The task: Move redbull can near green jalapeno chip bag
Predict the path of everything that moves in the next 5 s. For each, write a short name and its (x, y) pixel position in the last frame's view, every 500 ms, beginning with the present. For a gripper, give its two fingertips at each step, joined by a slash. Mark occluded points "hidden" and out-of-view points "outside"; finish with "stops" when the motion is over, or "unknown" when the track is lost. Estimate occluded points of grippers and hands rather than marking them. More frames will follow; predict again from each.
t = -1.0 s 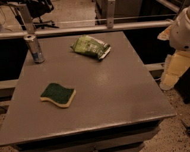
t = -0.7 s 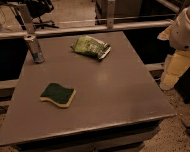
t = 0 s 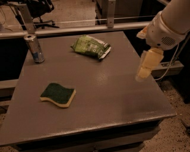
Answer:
silver and blue redbull can: (34, 49) (34, 49) (34, 49) (34, 49) (34, 49) (34, 49) (34, 49) (34, 48) (34, 48) (54, 41) (83, 40)
white gripper with yellow fingers: (140, 79)/(138, 36) (111, 68)/(114, 29) (94, 62)/(100, 26) (77, 59)/(86, 24) (56, 57)/(68, 25) (35, 57)/(49, 27) (24, 59)/(38, 31) (20, 56)/(32, 35) (24, 49)/(32, 39) (45, 41)/(53, 31) (73, 40)/(83, 30)

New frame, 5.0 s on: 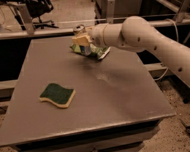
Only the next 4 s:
silver and blue redbull can: (83, 40) (108, 45) (119, 46) (122, 46) (118, 46) (114, 46) stops
white gripper with yellow fingers: (73, 40)/(83, 30) (99, 45)/(109, 35) (110, 45)/(121, 37) (113, 45)/(124, 37) (110, 45)/(121, 37) (106, 44)/(117, 37) (104, 46)/(118, 37) (110, 56)/(132, 36) (128, 65)/(148, 38)

